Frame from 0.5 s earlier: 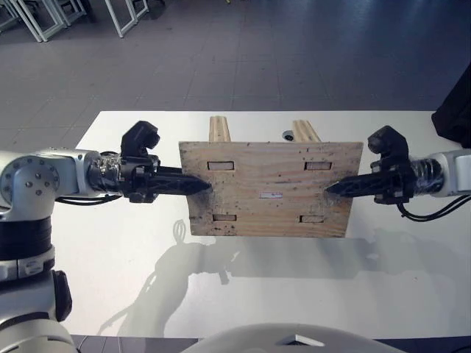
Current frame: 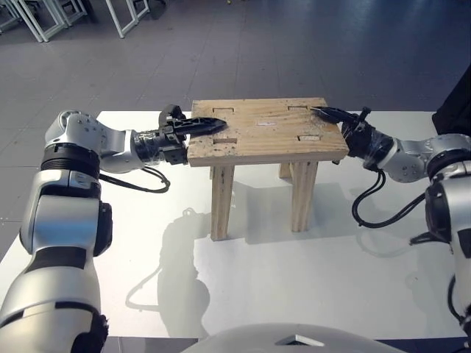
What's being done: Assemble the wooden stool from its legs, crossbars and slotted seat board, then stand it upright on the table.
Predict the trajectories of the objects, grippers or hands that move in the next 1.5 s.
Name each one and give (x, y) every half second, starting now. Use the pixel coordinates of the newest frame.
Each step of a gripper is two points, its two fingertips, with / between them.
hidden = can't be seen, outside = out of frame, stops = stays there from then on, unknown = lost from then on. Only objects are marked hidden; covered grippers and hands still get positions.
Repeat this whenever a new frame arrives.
left gripper: (227, 124)/(224, 137) (198, 109)/(199, 140) (177, 109)/(175, 123) (189, 117)/(193, 126)
right gripper: (310, 109)/(308, 135) (339, 100)/(328, 135) (359, 106)/(347, 127) (351, 138)/(349, 147)

